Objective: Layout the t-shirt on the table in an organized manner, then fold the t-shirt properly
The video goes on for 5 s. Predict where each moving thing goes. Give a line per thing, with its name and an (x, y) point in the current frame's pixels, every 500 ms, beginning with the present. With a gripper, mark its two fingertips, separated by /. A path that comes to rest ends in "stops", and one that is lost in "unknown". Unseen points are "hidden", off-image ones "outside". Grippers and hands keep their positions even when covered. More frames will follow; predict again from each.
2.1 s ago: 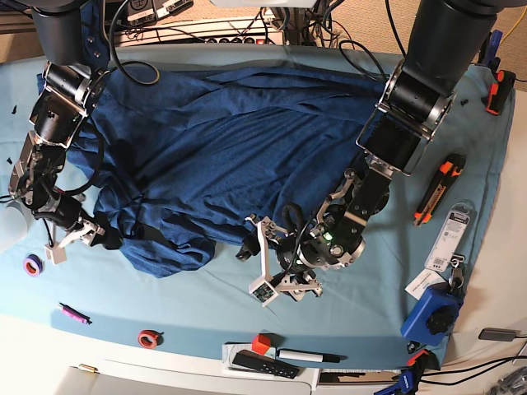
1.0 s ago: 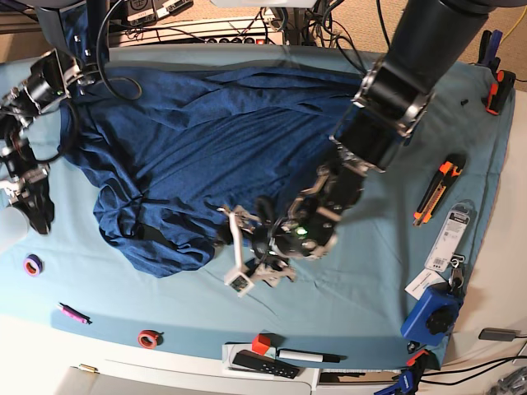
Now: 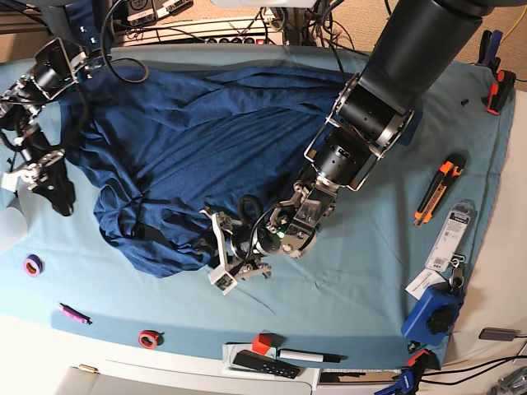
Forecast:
robot's left gripper: (214, 267)/(199, 253) (213, 251)/(197, 237) (213, 251)/(197, 237) (218, 258)/(202, 243) (299, 280)/(281, 269) (315, 283)/(297, 272) stops
robot's right gripper: (71, 211)/(73, 202) (142, 224)/(139, 216) (184, 250)/(171, 244) (206, 240)/(204, 240) (236, 272)/(235, 272) (278, 272)/(277, 272) (307, 265)/(306, 265) (311, 282)/(307, 281) (194, 298)/(189, 295) (115, 239)/(109, 233) (124, 219)/(120, 212)

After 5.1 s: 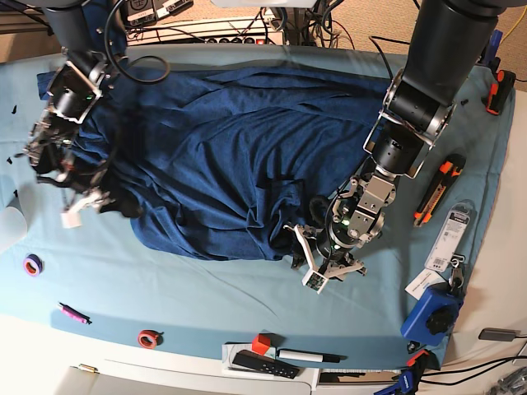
robot's left gripper: (315, 283)/(297, 272) (315, 283)/(297, 272) (315, 283)/(297, 272) (315, 283)/(297, 272) (315, 283)/(297, 272) (315, 282)/(297, 272) (315, 282)/(297, 272) (315, 282)/(297, 272) (315, 282)/(297, 272) (314, 293)/(295, 282) (208, 265)/(197, 246)
robot's right gripper: (137, 213)/(132, 206) (135, 214)/(135, 214) (131, 230)/(131, 230) (143, 207)/(131, 205) (139, 203)/(138, 203) (134, 221)/(133, 220) (129, 224)/(128, 224) (98, 243)/(88, 240) (97, 222)/(92, 218) (91, 170)/(88, 166) (88, 174)/(86, 170)

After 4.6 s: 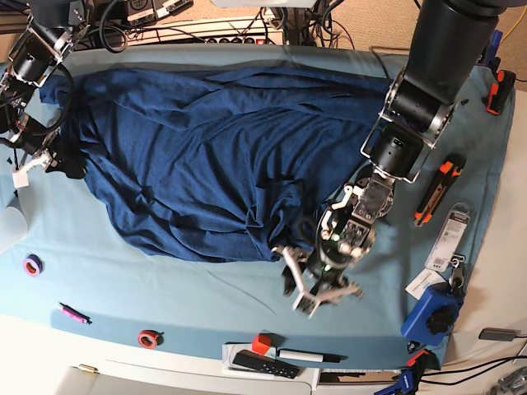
robot's left gripper: (312, 306)/(293, 296) (191, 253)/(179, 233) (182, 231)/(170, 211) (181, 225)/(169, 205) (184, 223)/(172, 204) (189, 222)/(178, 203) (194, 223)/(183, 204) stops
robot's right gripper: (88, 171)/(85, 167) (87, 178)/(85, 174) (86, 180)/(84, 176) (101, 184)/(99, 180) (127, 198)/(119, 198) (138, 172)/(126, 175) (144, 189)/(131, 193) (132, 192)/(132, 192) (138, 184)/(138, 184) (143, 182)/(127, 186) (136, 183)/(136, 183)

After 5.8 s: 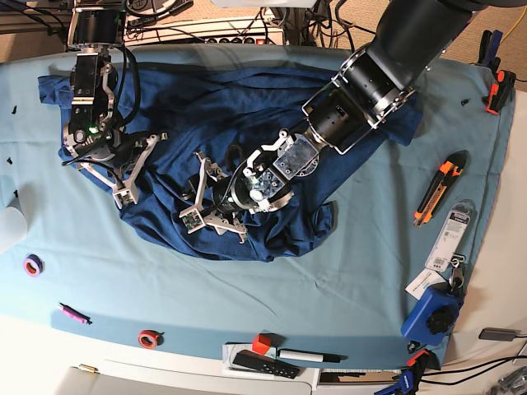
robot's left gripper: (196, 222)/(185, 203) (196, 222)/(185, 203) (186, 234)/(173, 215) (186, 234)/(173, 216) (187, 233)/(174, 214) (187, 233)/(174, 214) (187, 233)/(174, 214) (187, 233)/(174, 214) (187, 232)/(174, 214) (190, 220)/(176, 202) (190, 219)/(177, 201)
robot's right gripper: (143, 160)/(142, 160) (154, 157)/(139, 162) (90, 165)/(76, 164) (90, 147)/(90, 147) (92, 135)/(91, 135) (93, 158)/(80, 157) (90, 159)/(90, 159) (111, 158)/(99, 158) (122, 166)/(108, 170) (118, 168)/(118, 169) (97, 161)/(97, 161)

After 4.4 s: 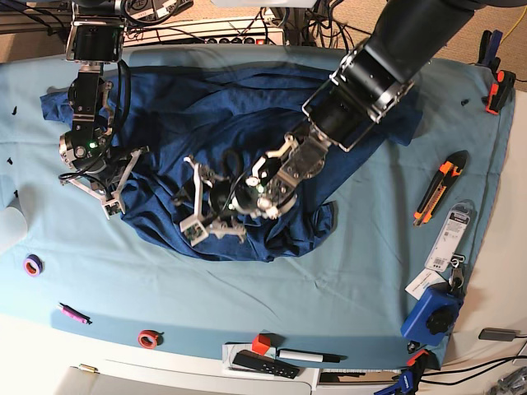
robot's left gripper: (188, 226)/(175, 208) (190, 219)/(176, 201) (190, 219)/(177, 201) (190, 219)/(177, 201) (190, 219)/(177, 201) (190, 219)/(177, 201) (190, 219)/(177, 201) (190, 219)/(177, 201) (190, 219)/(177, 201) (191, 220)/(178, 202) (270, 258)/(253, 250)
robot's right gripper: (120, 170)/(119, 170) (99, 160)/(98, 161) (100, 138)/(100, 138) (102, 146)/(98, 147) (102, 186)/(88, 185) (59, 172)/(49, 166) (88, 167)/(82, 161) (56, 170)/(56, 169) (39, 166)/(39, 165) (25, 177)/(20, 167) (24, 186)/(22, 178)

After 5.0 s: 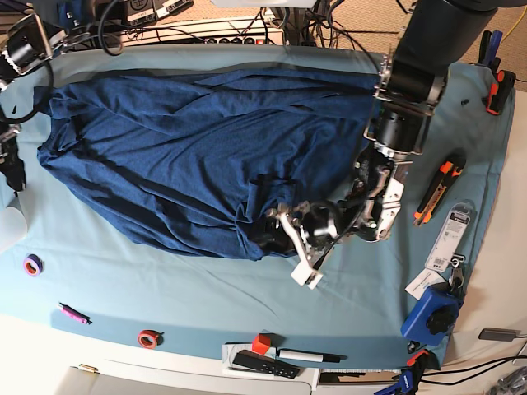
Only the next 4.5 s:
robot's left gripper: (270, 258)/(253, 250) (264, 249)/(237, 234) (268, 277)/(266, 276) (283, 317)/(281, 316) (230, 329)/(228, 327) (258, 342)/(246, 329) (274, 302)/(253, 287) (373, 248)/(356, 247) (333, 236)/(317, 236) (325, 231)/(324, 231)
robot's right gripper: (24, 186)/(22, 178) (75, 190)/(72, 184) (88, 191)/(85, 185) stops

